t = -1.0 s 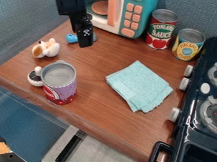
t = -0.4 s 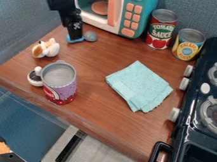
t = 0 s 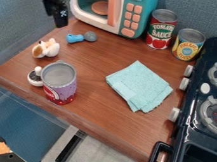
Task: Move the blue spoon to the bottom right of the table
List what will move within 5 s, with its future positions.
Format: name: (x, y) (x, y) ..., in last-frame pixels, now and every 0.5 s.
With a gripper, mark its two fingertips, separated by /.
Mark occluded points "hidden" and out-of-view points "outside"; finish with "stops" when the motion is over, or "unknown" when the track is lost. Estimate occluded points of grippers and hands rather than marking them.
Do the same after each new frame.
blue spoon with gray bowl: (82, 38) (82, 38) (82, 38) (84, 35) (88, 23) (105, 30) (111, 73) (114, 95) (113, 107) (113, 112) (116, 111)
black robot gripper: (62, 26)/(54, 15) (69, 34)/(60, 24) (76, 42)/(67, 32) (77, 42)/(72, 36) (80, 30)/(75, 24) (92, 37)/(90, 31) (95, 79)/(96, 71) (96, 101)/(99, 92) (95, 112)/(98, 103) (97, 115)/(99, 107) (100, 114)/(102, 106)

